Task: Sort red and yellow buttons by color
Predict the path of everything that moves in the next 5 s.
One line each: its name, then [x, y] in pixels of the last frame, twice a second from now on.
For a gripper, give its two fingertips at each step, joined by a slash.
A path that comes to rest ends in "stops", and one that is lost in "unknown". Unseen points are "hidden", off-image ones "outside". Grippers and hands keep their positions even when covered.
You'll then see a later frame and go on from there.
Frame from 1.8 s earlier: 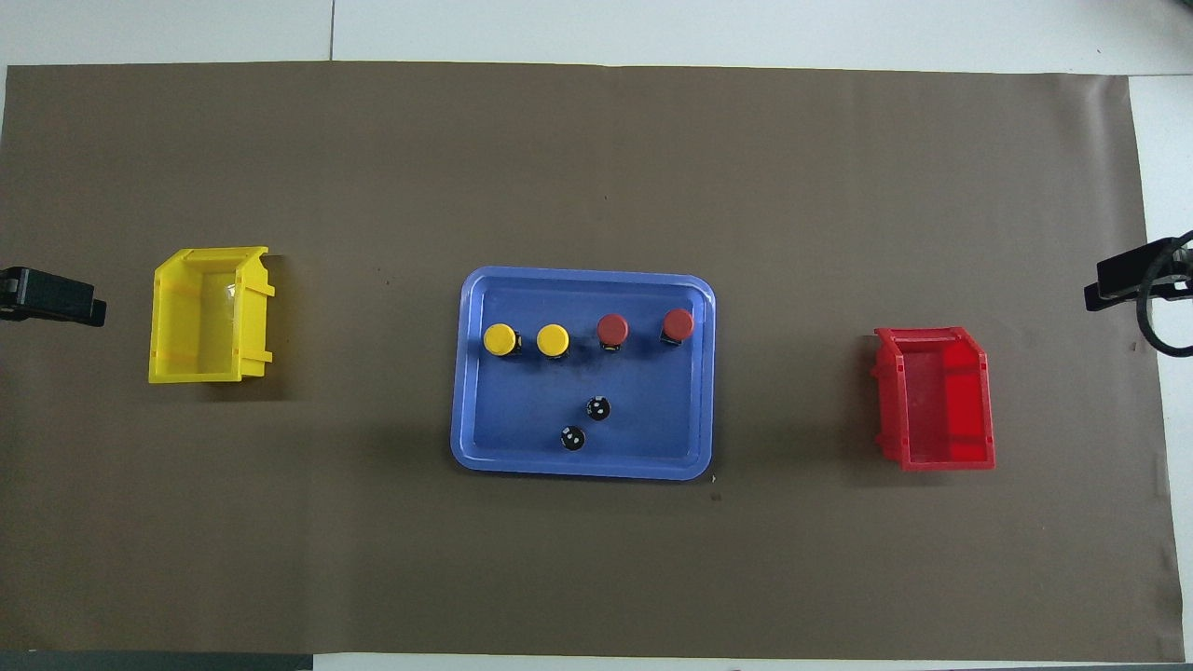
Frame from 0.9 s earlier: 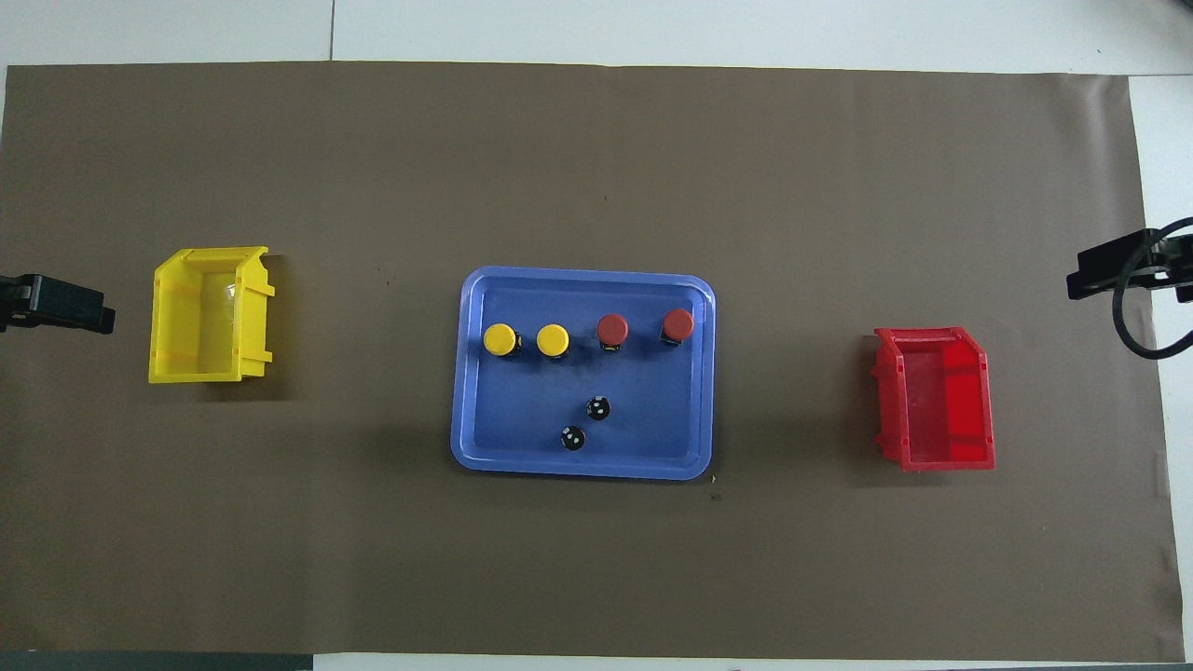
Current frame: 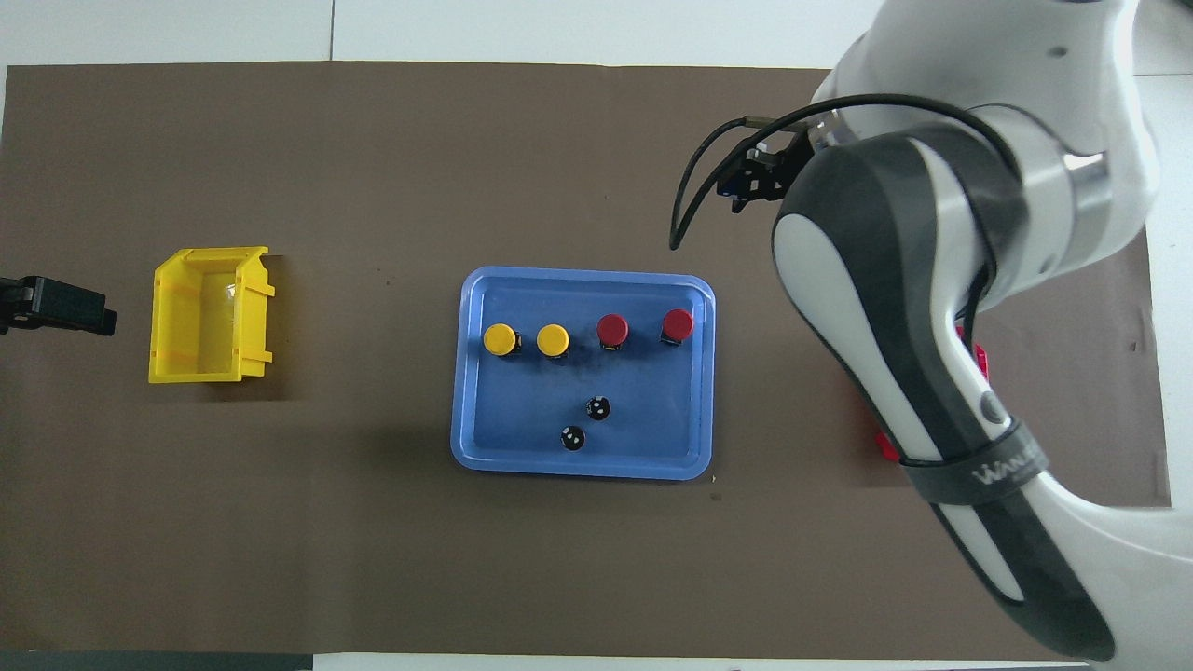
red button: [677, 326] [677, 326] [677, 326] hidden hidden hidden hidden hidden [939, 410] [956, 423] [950, 422]
robot's left gripper: [101, 321]/[0, 321] [104, 325]/[4, 324] [106, 329]/[6, 329] [108, 332]/[9, 331] [121, 318]/[22, 320] [338, 309]/[250, 322] [487, 316]/[416, 331] [508, 323]/[454, 336] [517, 331]/[466, 342] [511, 338]/[482, 345] [425, 312]/[392, 320]
robot's right gripper: [848, 210]/[758, 198] [757, 274]/[682, 267] [717, 313]/[646, 310] [707, 319]/[648, 317] [701, 325]/[654, 324] [690, 329]/[659, 329] [732, 296]/[703, 294] [918, 347]/[886, 348] [962, 418]/[931, 421] [982, 429]/[953, 433] [964, 428]/[936, 433]

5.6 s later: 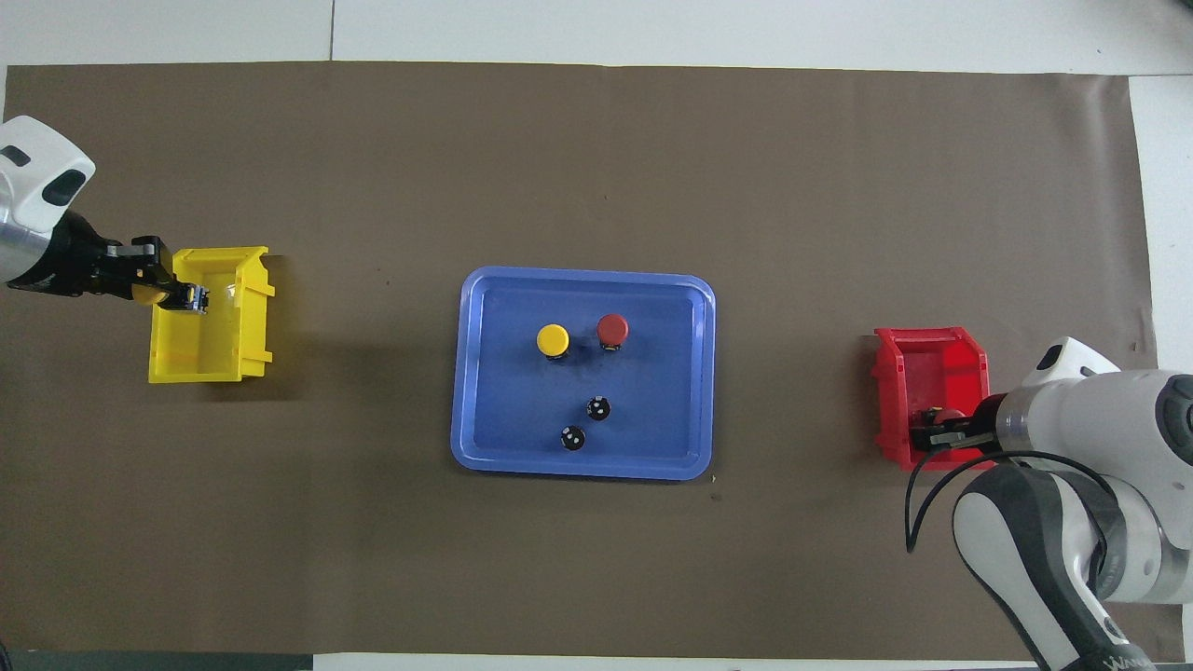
yellow button: [166, 295] [170, 323] [189, 335] [196, 341] [201, 350] stops
robot's left gripper: [163, 282]/[127, 288] [169, 312]/[134, 317] [190, 320]/[157, 326] [198, 330]/[166, 336] [206, 341]/[175, 346] [198, 325]/[121, 332] [147, 295]/[56, 296] [107, 302]/[2, 298] [112, 310]/[5, 303] stops
robot's right gripper: [955, 425]/[928, 430] [961, 424]/[921, 432] [969, 409]/[928, 417] [990, 363]/[942, 372] [795, 256]/[734, 253] [651, 282]/[600, 278] [640, 301]/[591, 298] [643, 314]/[595, 312] [645, 322]/[597, 320] [639, 327]/[595, 326] [632, 322]/[603, 322]

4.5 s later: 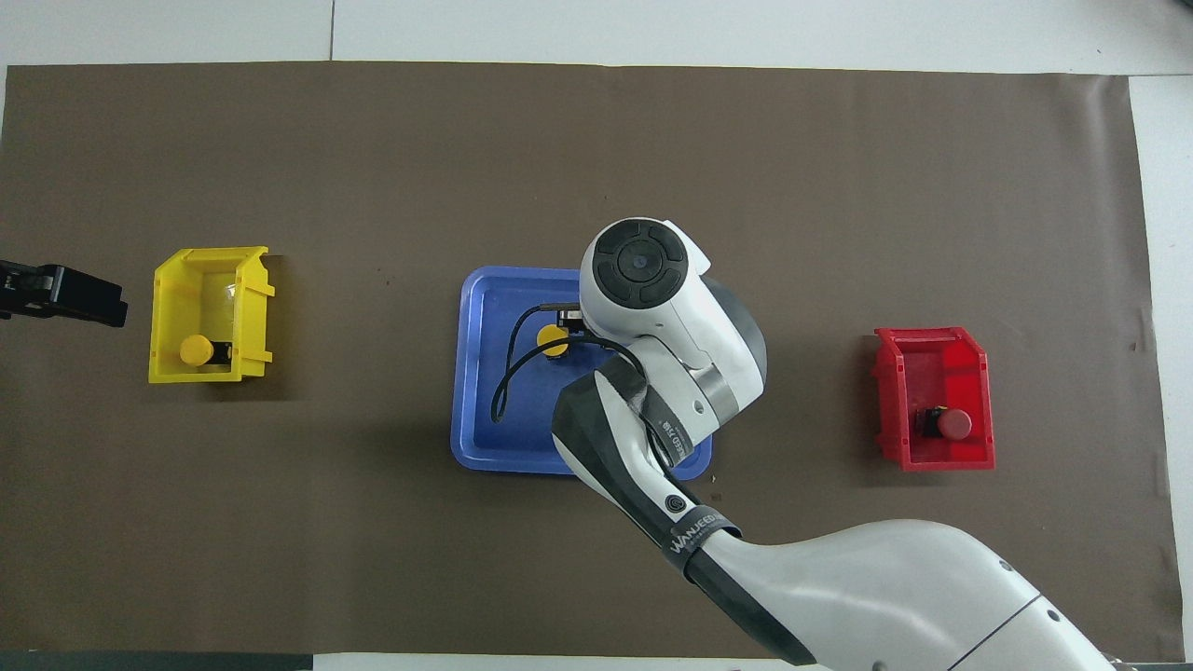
red button: hidden hidden hidden hidden [950, 352] [939, 365] [932, 373] stops
yellow button: [552, 341] [552, 341] [552, 341] [552, 341] hidden hidden hidden hidden [275, 243] [188, 253] [180, 271]
robot's left gripper: [112, 313]/[5, 306] [111, 314]/[4, 307] [239, 306]/[140, 306] [497, 339]/[416, 355] [566, 335]/[498, 359] [572, 326]/[513, 349] [564, 338]/[536, 349] [525, 308]/[493, 320] [250, 226]/[212, 232] [150, 234]/[112, 236] [183, 269]/[149, 271]
robot's right gripper: [639, 327]/[595, 326] [633, 322]/[603, 321] [853, 257]/[818, 258] [1003, 329]/[970, 333] [982, 345]/[951, 349] [967, 360]/[937, 365] [956, 367]/[927, 371] [949, 373]/[920, 377] [956, 371]/[919, 376] [1032, 310]/[961, 320] [1172, 286]/[1072, 298]

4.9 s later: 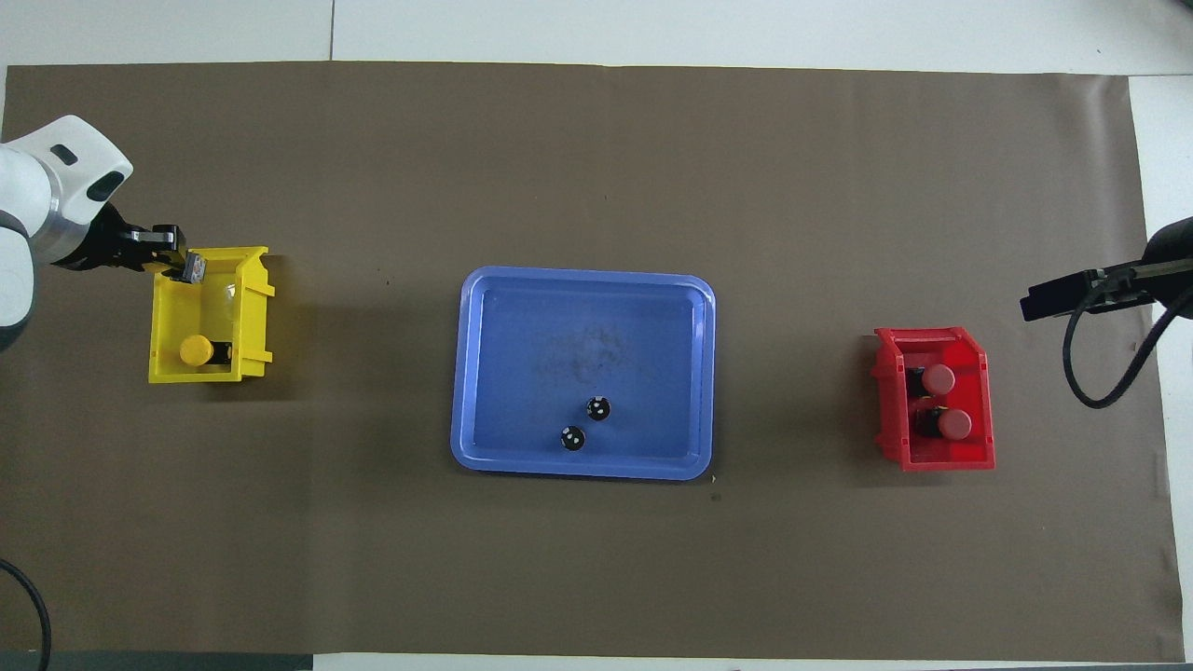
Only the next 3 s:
yellow button: [173, 265] [195, 285] [205, 285] stops
robot's left gripper: [175, 260]/[139, 261] [197, 281]/[163, 282] [217, 286]/[185, 287] [218, 283]/[186, 284] [213, 277]/[165, 280] [184, 265]/[111, 268] [134, 276]/[35, 276]
robot's right gripper: [1125, 294]/[1035, 306] outside/[1102, 282] outside/[1099, 289] stops

